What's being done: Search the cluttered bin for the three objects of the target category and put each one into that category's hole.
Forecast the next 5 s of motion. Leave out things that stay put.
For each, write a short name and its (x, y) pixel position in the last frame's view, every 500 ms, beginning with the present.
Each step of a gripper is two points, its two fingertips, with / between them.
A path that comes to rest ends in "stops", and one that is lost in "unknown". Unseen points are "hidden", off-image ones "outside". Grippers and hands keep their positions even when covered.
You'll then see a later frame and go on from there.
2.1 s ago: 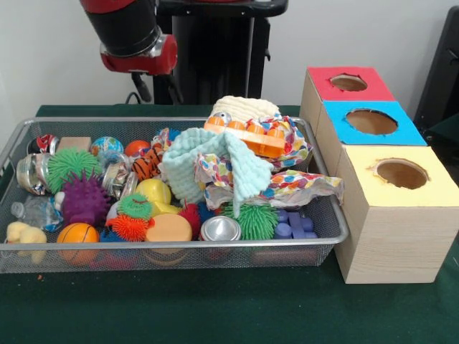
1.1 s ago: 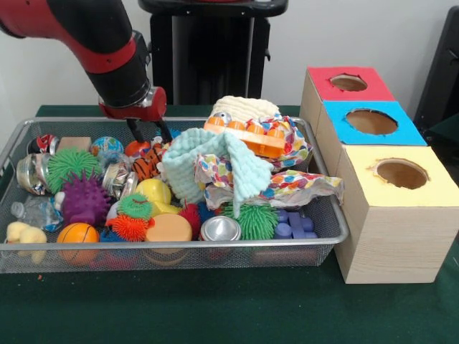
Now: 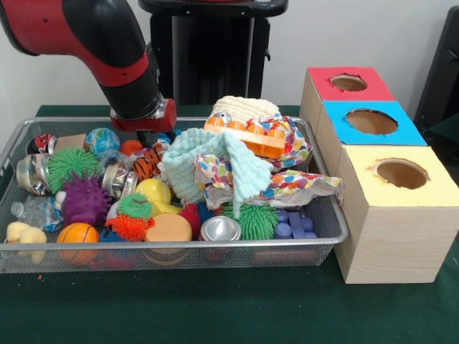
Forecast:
orange striped plush tiger: (149, 162) (147, 163) (142, 165) (138, 166) (139, 165) (139, 164) (141, 164) stops
crushed silver can: (119, 182) (118, 182) (111, 184) (106, 186) (108, 186) stops
gripper: (172, 155)/(151, 155) (166, 158)/(146, 158) (153, 165)/(132, 165) (147, 167)/(126, 166) (154, 166)/(132, 166) (152, 161)/(131, 161) (149, 151)/(127, 151) (143, 145)/(121, 145) (144, 145)/(121, 145) (155, 149)/(133, 149) (169, 154)/(147, 155)

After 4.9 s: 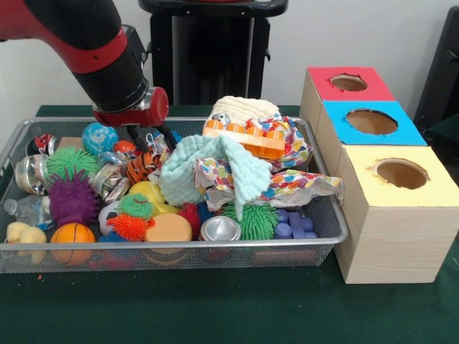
gripper: (167, 152)/(145, 153) (162, 163)/(140, 163) (139, 176)/(115, 176) (128, 177)/(105, 175) (123, 174)/(100, 172) (129, 166)/(106, 164) (145, 156)/(123, 155) (150, 159)/(129, 158) (153, 161)/(132, 160) (158, 167)/(138, 166) (149, 171)/(148, 171)

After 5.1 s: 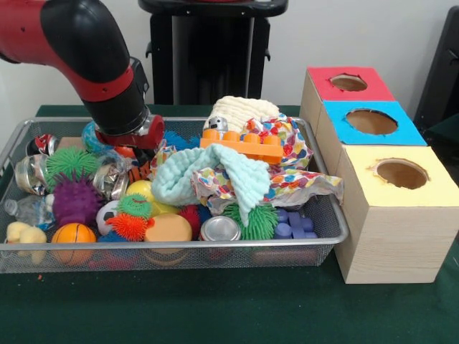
orange striped plush tiger: (142, 170) (137, 168) (131, 144) (125, 125) (147, 102) (205, 65) (271, 33) (310, 23) (310, 43) (305, 57) (319, 57)
crushed silver can: (110, 183) (106, 181) (103, 173) (109, 172) stops
gripper: (149, 171)/(148, 171) (143, 168)/(143, 168) (137, 140)/(137, 140) (128, 120)/(127, 120) (140, 98)/(140, 98) (203, 60)/(202, 60) (271, 25)/(270, 25) (319, 13)/(319, 13) (316, 35)/(316, 35) (309, 49)/(309, 49) (325, 53)/(324, 53)

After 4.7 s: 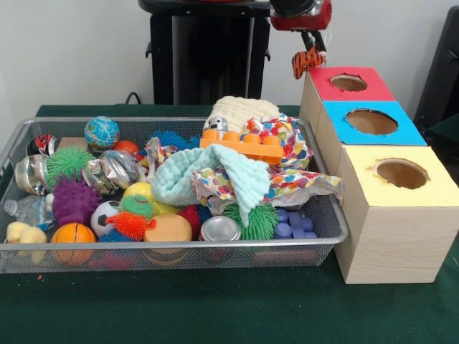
orange striped plush tiger: (308, 61) (326, 54) (340, 49) (346, 41) (354, 27) (357, 26) (357, 26) (356, 27) (360, 29) (366, 34) (369, 37)
gripper: (317, 54)/(317, 54) (337, 46)/(336, 46) (346, 40)/(346, 40) (355, 27)/(354, 27) (360, 16)/(360, 16) (362, 16)/(362, 16) (363, 17)/(363, 17) (362, 18)/(362, 18) (367, 21)/(366, 21) (373, 26)/(373, 26) (376, 28)/(375, 28)

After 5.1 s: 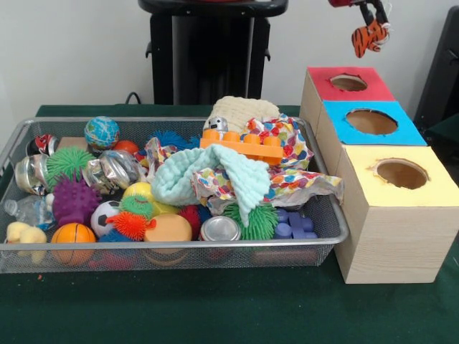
orange striped plush tiger: (369, 37) (363, 45) (358, 53) (357, 58) stops
gripper: (376, 28)/(375, 28) (369, 36)/(369, 36) (364, 46)/(364, 46) stops

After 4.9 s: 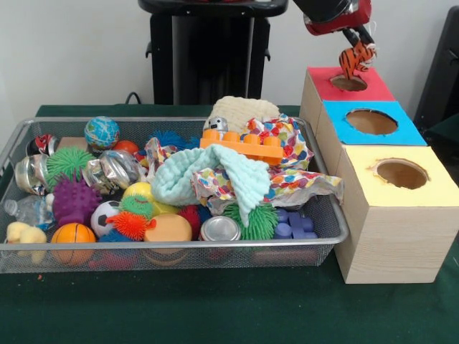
orange striped plush tiger: (356, 58) (353, 72) (351, 78) stops
gripper: (363, 48)/(362, 48) (373, 45)/(352, 50) (373, 45)/(351, 50) (372, 44)/(351, 50) (368, 32)/(346, 38) (362, 32)/(339, 38) (336, 54)/(311, 60) (312, 82)/(285, 88) (282, 98)/(253, 103) (239, 122)/(208, 124) (173, 151)/(138, 151)

